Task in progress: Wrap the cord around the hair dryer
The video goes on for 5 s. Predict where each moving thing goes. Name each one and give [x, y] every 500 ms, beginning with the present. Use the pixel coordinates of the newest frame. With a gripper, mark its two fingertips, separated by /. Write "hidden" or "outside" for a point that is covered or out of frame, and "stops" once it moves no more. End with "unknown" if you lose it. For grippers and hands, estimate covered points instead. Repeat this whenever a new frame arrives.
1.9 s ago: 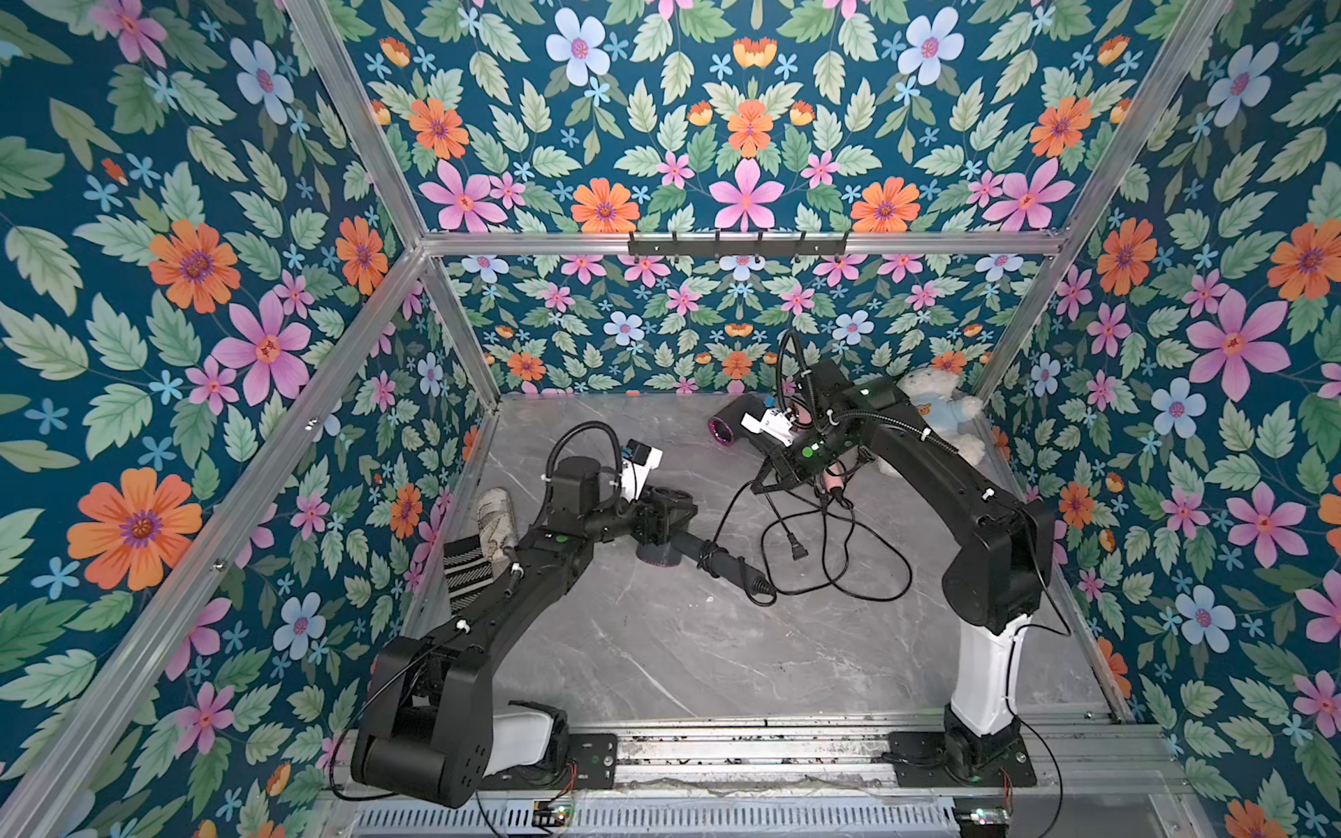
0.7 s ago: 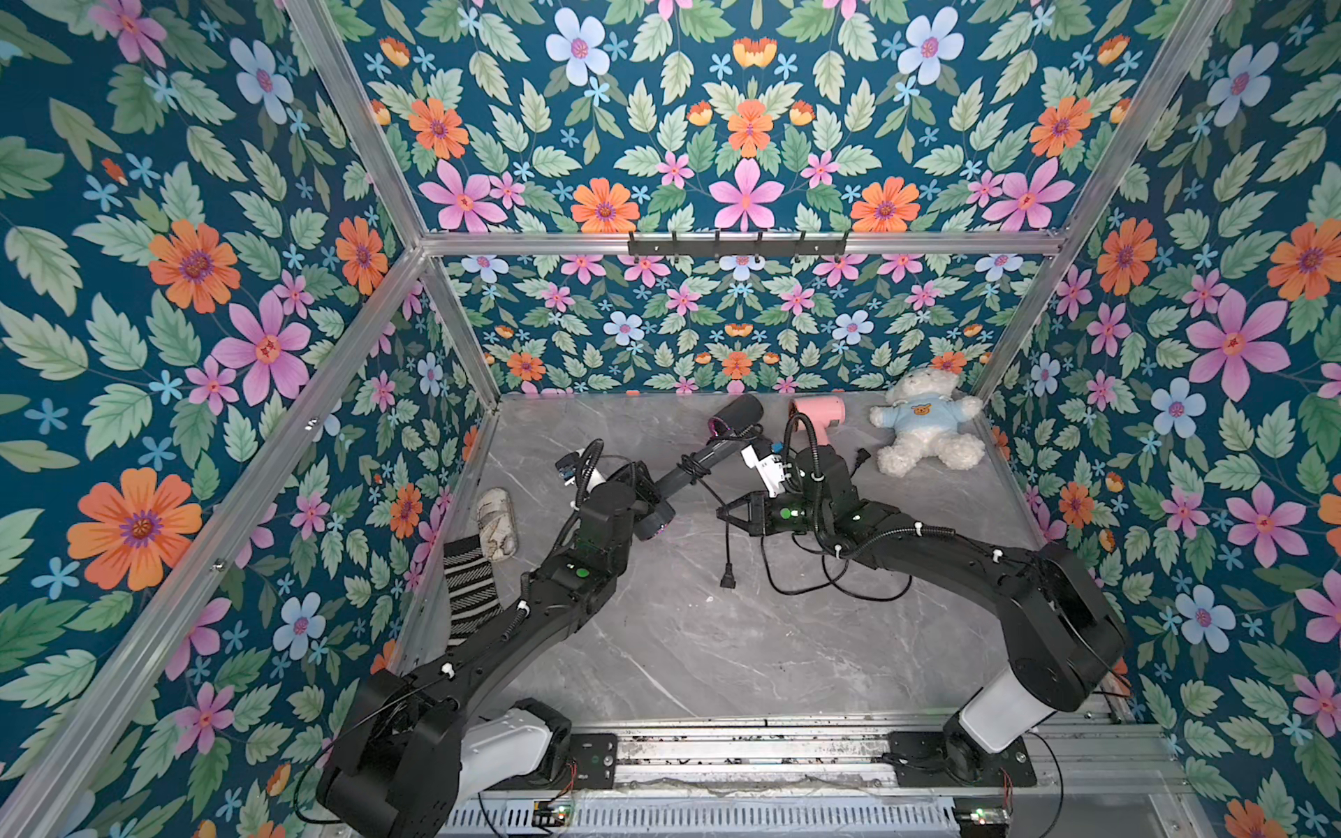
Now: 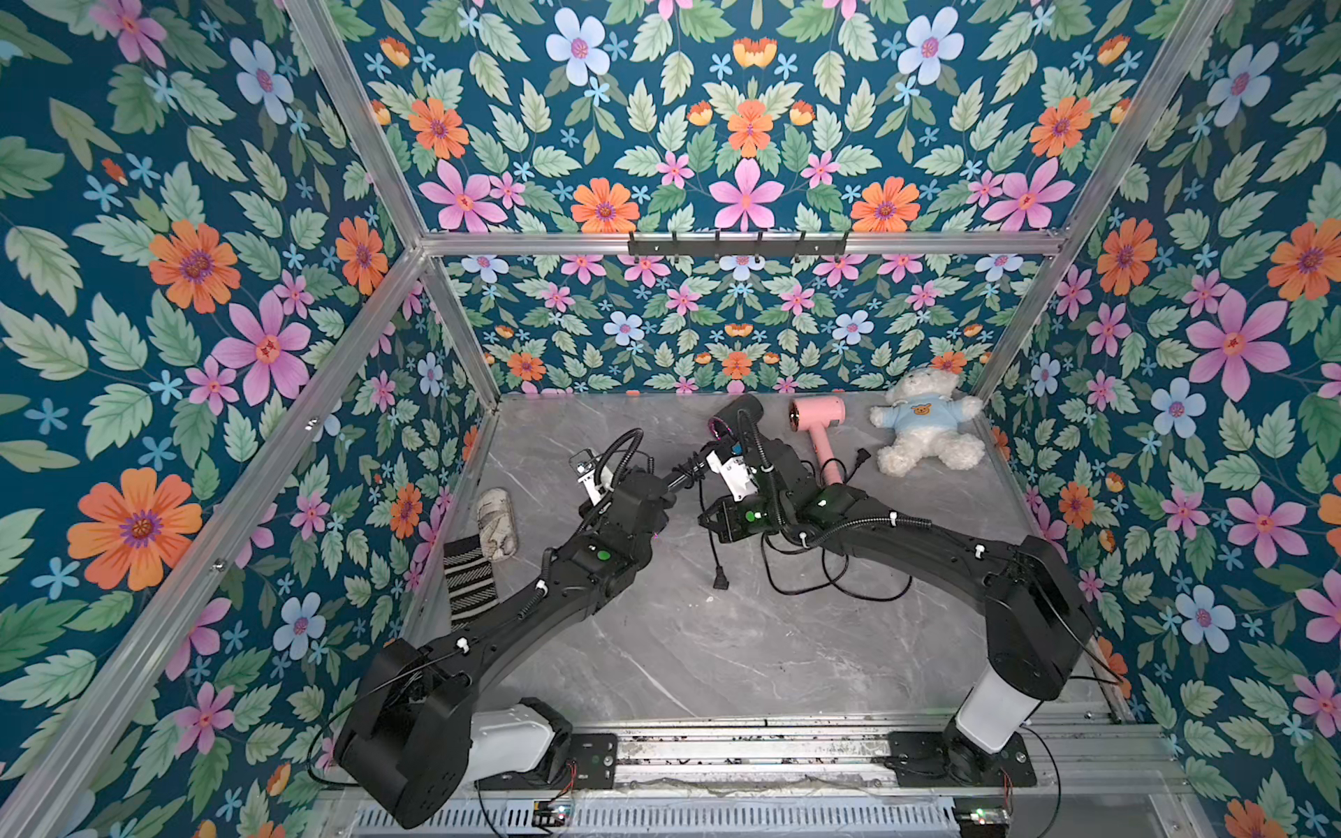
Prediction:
dark grey hair dryer with black cord: [681, 478] [696, 495] [711, 512] [719, 539] [725, 556] [729, 572] [725, 593] [709, 573] [694, 553] [685, 549] [677, 545]
robot's left gripper: [601, 492]/[636, 470] [592, 499]/[629, 480] [619, 482]/[660, 484] [657, 487]/[694, 503] [686, 505]/[719, 524] [689, 506]/[721, 527] [707, 542]/[733, 569] [675, 522]/[706, 535] [640, 522]/[676, 521] [632, 519]/[668, 513] [631, 521]/[667, 515]
robot's right gripper: [700, 520]/[701, 519] [702, 524]/[703, 524] [716, 511]/[717, 510] [738, 520]/[739, 520] [758, 533]/[759, 532] [759, 538]/[760, 537] [755, 515]/[761, 507] [793, 508]/[804, 503] [800, 588]/[816, 585] [778, 622]/[800, 616] [772, 620]/[791, 615]

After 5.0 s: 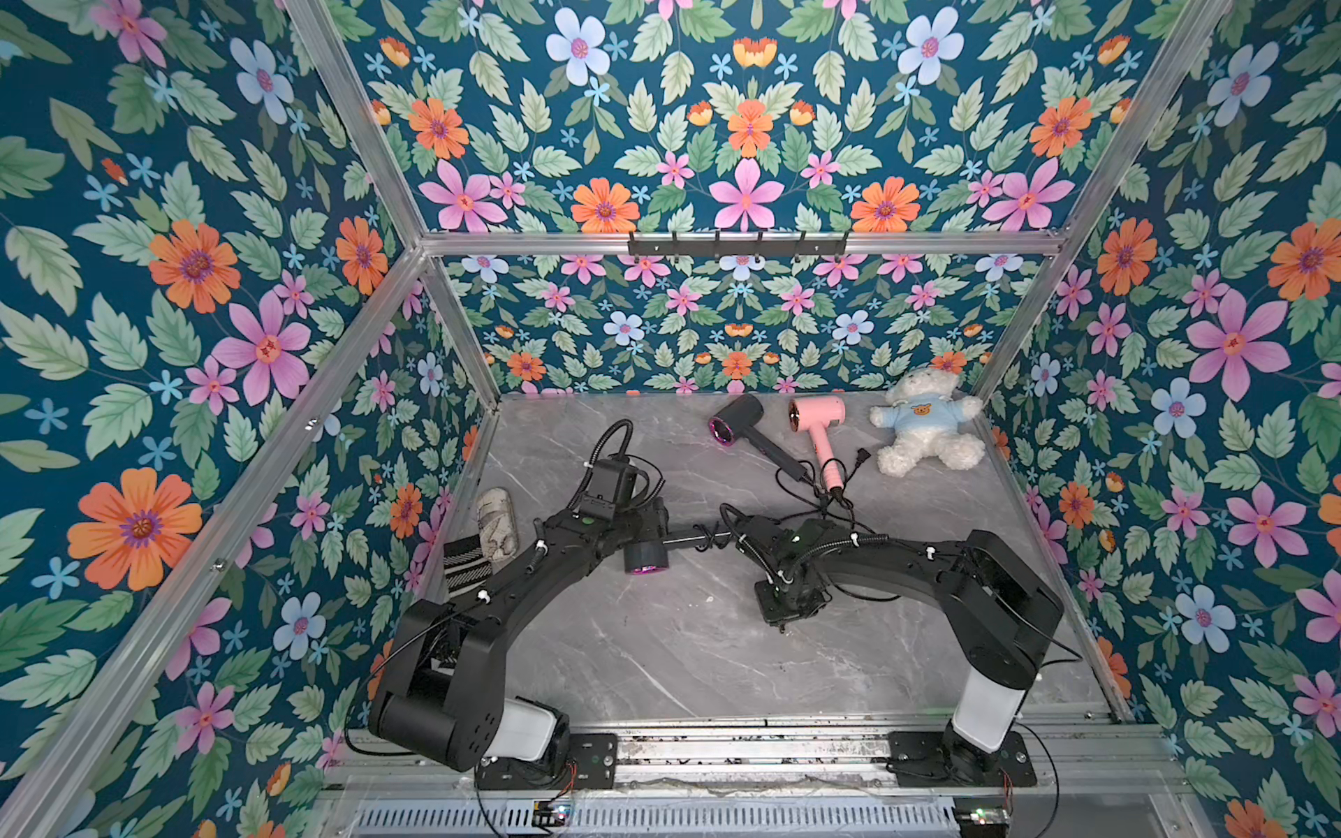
dark grey hair dryer with black cord: [677, 545] [678, 543] [686, 534] [680, 522] [667, 509] [656, 511] [670, 528] [696, 548] [696, 529] [683, 492] [668, 471]
robot's left gripper: [631, 521]/[667, 515] [633, 523]/[668, 516] [641, 517]/[673, 508] [637, 509]/[666, 498] [618, 502]/[648, 487] [601, 493]/[636, 482] [618, 493]/[654, 492] [667, 511]/[695, 520] [674, 495]/[696, 502] [638, 484]/[657, 469] [608, 482]/[630, 460]
robot's right gripper: [772, 620]/[791, 615] [785, 616]/[793, 613] [808, 594]/[816, 590] [814, 613]/[821, 608] [772, 656]/[776, 648] [706, 630]/[709, 621] [705, 534]/[709, 526] [748, 457]/[754, 453] [768, 475]/[773, 472] [771, 501]/[776, 499] [759, 545]/[764, 543]

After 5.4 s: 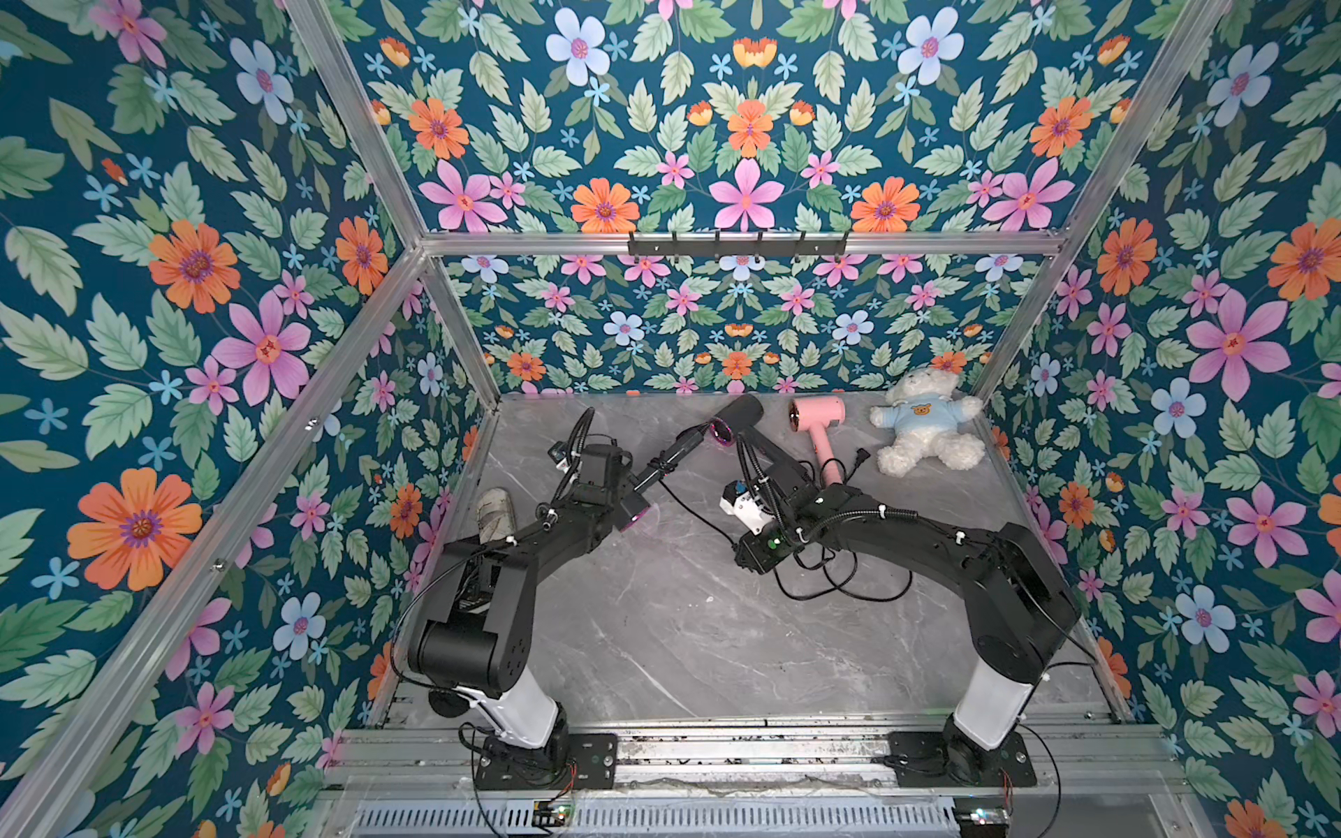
dark grey hair dryer with black cord: [658, 473] [683, 476] [703, 500] [712, 519] [701, 480] [701, 467] [705, 474] [713, 490] [733, 532] [736, 535] [731, 516]
robot's left gripper: [589, 491]/[615, 467] [605, 474]/[639, 459] [640, 475]/[676, 483] [670, 467]/[701, 479] [657, 450]/[681, 446] [653, 458]/[673, 438] [633, 472]/[663, 450] [642, 467]/[681, 459] [687, 489]/[721, 503] [703, 481]/[724, 493] [704, 471]/[717, 474]
robot's right gripper: [739, 563]/[744, 559] [733, 522]/[738, 517] [736, 458]/[742, 454] [761, 468]/[765, 466] [758, 477]/[762, 476] [737, 504]/[741, 503] [719, 509]/[723, 507] [721, 493]/[727, 490] [743, 517]/[747, 514] [753, 513]/[752, 510] [748, 494]/[749, 490]

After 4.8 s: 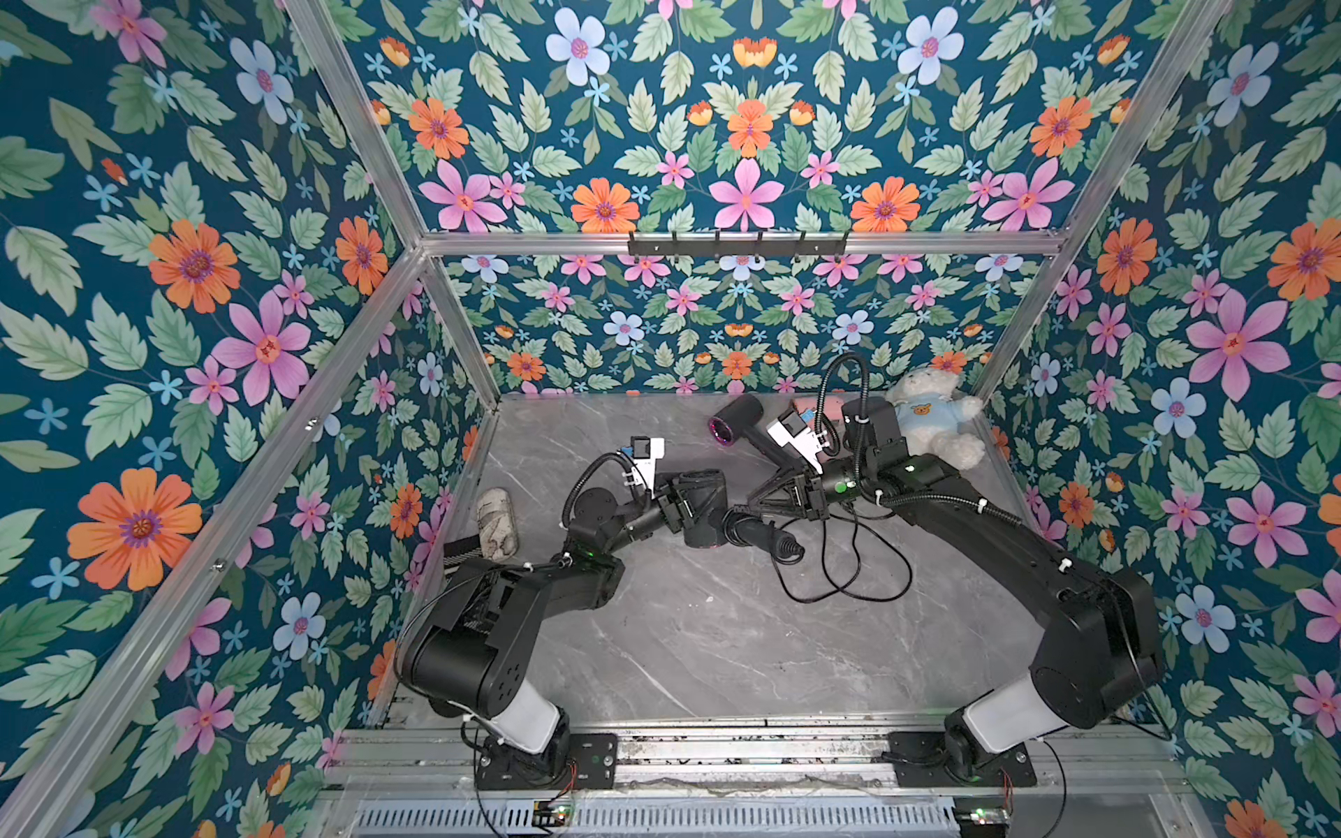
dark grey hair dryer with black cord: [731, 524] [731, 505] [727, 488] [719, 520] [723, 534] [725, 524] [727, 522] [725, 513] [731, 524] [739, 534] [744, 540]
robot's left gripper: [707, 472]/[721, 481] [698, 471]/[711, 469] [691, 451]/[714, 450] [682, 481]/[710, 479] [679, 491]/[709, 494] [678, 472]/[708, 478] [675, 474]/[708, 480] [670, 469]/[704, 475] [677, 475]/[712, 484] [682, 481]/[718, 493] [688, 483]/[725, 496]
robot's right gripper: [751, 502]/[750, 499] [747, 484]/[749, 480] [736, 469]/[739, 465] [727, 501]/[730, 498] [724, 517]/[728, 514] [744, 517]/[744, 517] [760, 508]/[761, 508] [785, 494]/[796, 493] [791, 487]/[806, 492] [768, 521]/[787, 534] [756, 519]/[776, 533]

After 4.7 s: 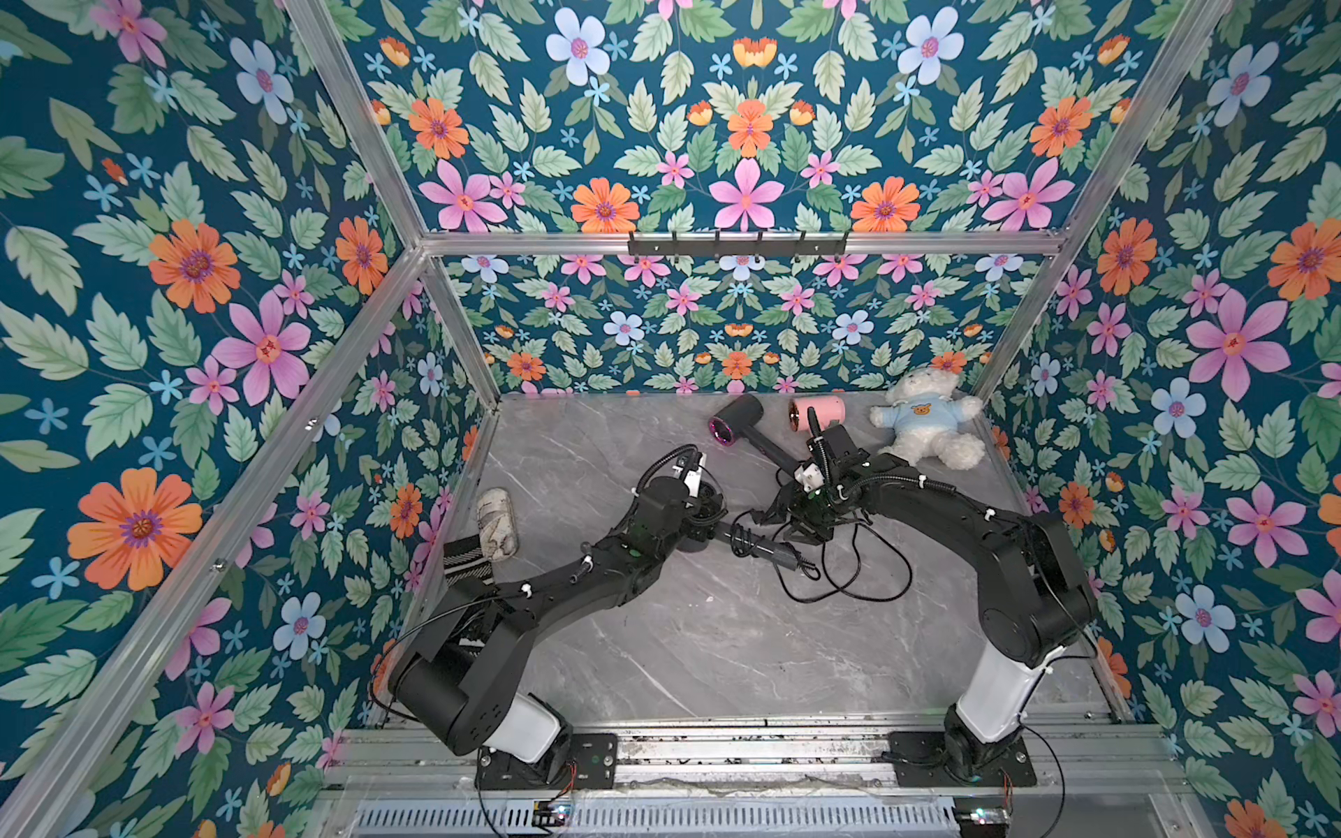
robot's left gripper: [684, 484]/[720, 496] [687, 484]/[724, 497] [691, 484]/[728, 499] [696, 484]/[732, 499] [697, 484]/[734, 500] [699, 484]/[736, 500] [694, 488]/[730, 503] [690, 499]/[727, 513] [687, 508]/[732, 524] [690, 481]/[741, 497] [703, 472]/[753, 492]
robot's right gripper: [762, 522]/[782, 536] [768, 513]/[789, 527] [761, 507]/[782, 522] [746, 511]/[766, 525] [751, 518]/[758, 524] [754, 519]/[757, 522] [752, 505]/[756, 507] [755, 515]/[759, 517] [758, 519]/[762, 520] [757, 532]/[761, 533] [764, 538]/[768, 539]

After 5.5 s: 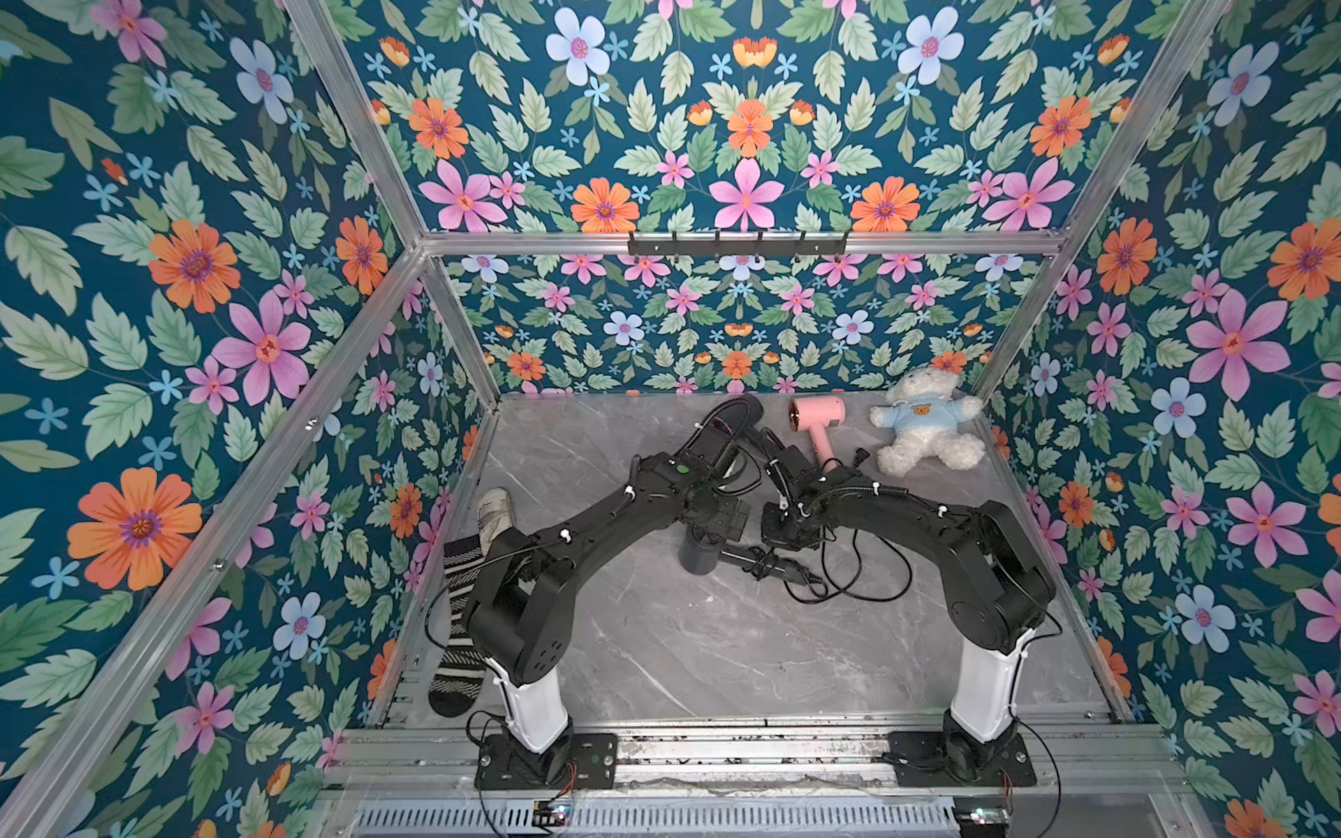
dark grey hair dryer with black cord: [738, 555] [733, 553] [729, 551] [724, 549] [725, 554] [720, 559] [710, 549] [713, 521] [717, 494] [696, 525] [677, 553]
robot's left gripper: [692, 509]/[740, 526] [686, 522]/[732, 540] [689, 526]/[723, 540] [672, 521]/[709, 533] [664, 535]/[702, 544] [665, 547]/[704, 552] [661, 533]/[701, 536] [650, 470]/[687, 479] [660, 455]/[695, 468] [649, 495]/[685, 506] [644, 532]/[682, 538]
robot's right gripper: [770, 542]/[774, 543] [770, 543]/[774, 544] [768, 539]/[771, 540] [743, 518]/[746, 519] [742, 525]/[745, 526] [743, 535]/[746, 536] [740, 526]/[743, 527] [724, 484]/[727, 485] [724, 483]/[728, 483] [720, 527]/[723, 527] [710, 553]/[713, 553]

